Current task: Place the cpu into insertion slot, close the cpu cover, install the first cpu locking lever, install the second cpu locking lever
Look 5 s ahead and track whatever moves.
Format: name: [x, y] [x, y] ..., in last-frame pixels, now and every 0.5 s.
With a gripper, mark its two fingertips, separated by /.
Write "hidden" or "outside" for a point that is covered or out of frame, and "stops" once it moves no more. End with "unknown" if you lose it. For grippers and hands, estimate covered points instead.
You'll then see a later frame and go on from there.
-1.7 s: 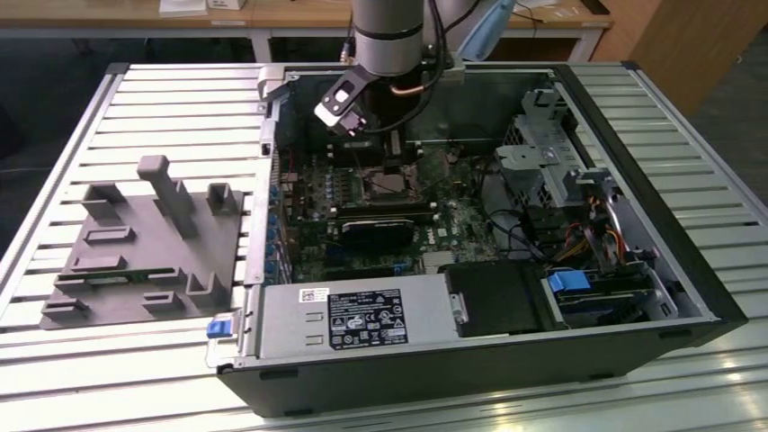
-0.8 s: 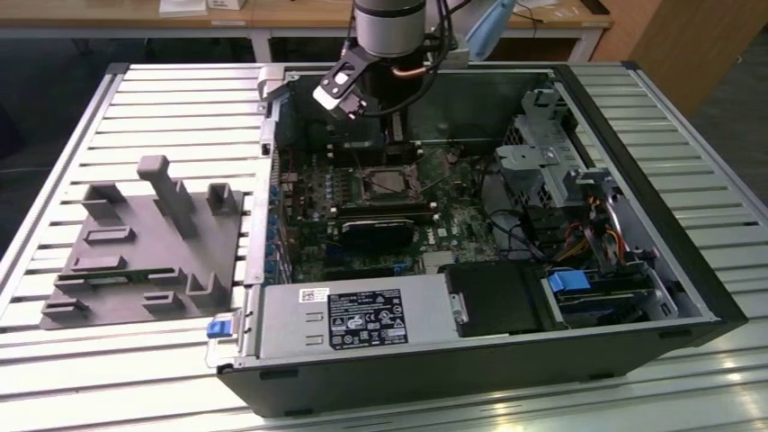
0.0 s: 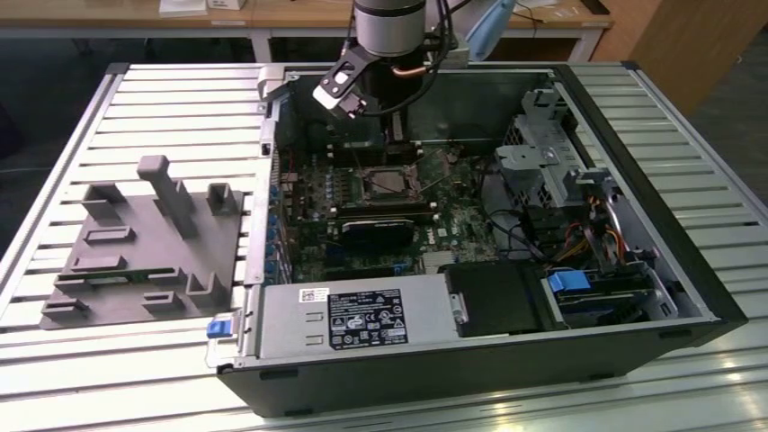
gripper: [394, 168]/[394, 168] [394, 168]/[394, 168] [394, 167]/[394, 167] [395, 164]/[395, 163] [396, 163]/[396, 162] [401, 162]/[401, 162] [410, 162]/[410, 162] [421, 161]/[421, 161] [432, 161]/[432, 160] [443, 160]/[443, 160] [452, 159]/[452, 159]

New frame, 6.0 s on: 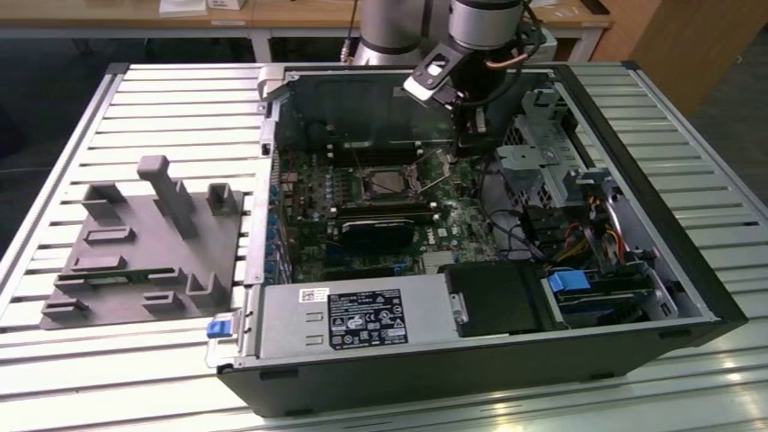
gripper: [459, 161]/[459, 161] [459, 163]/[459, 163] [459, 166]/[459, 166] [459, 168]/[458, 168] [458, 169]/[458, 168] [455, 169]/[455, 169] [450, 169]/[449, 169] [449, 169]/[449, 169] [443, 170]/[443, 170] [434, 170]/[433, 170] [427, 171]/[427, 171]

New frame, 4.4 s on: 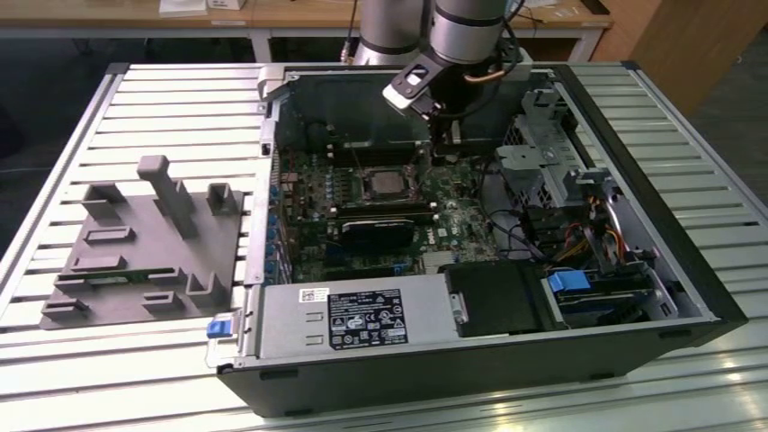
metal cpu cover: [412, 172] [410, 171] [408, 171] [407, 170] [388, 183] stops
cpu locking lever: [424, 178] [421, 177] [418, 177] [415, 176] [413, 176] [411, 177] [409, 178] [406, 178] [403, 179] stops
gripper: [435, 170]/[435, 170] [428, 171]/[428, 171] [424, 171]/[424, 171] [421, 171]/[421, 171] [419, 171]/[419, 171] [417, 172]/[417, 171] [412, 172]/[411, 172] [406, 174]/[406, 173] [402, 177]/[402, 176] [397, 179]/[397, 179] [392, 181]/[392, 181]

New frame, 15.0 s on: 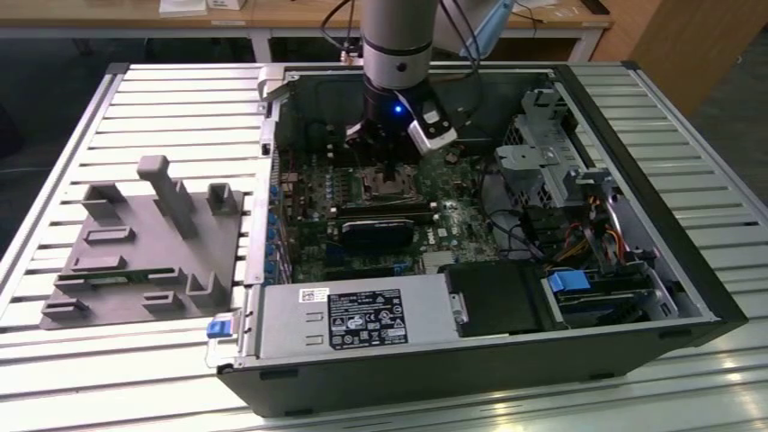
cpu locking lever: [398, 184] [397, 185] [396, 187] [395, 189] [393, 192] stops
gripper: [390, 183]/[390, 183] [390, 185]/[390, 185] [390, 187]/[389, 187] [384, 188]/[383, 188] [379, 190]/[379, 190] [377, 192]/[377, 192] [376, 193]/[376, 193] [376, 193]/[376, 193] [376, 190]/[376, 190] stops

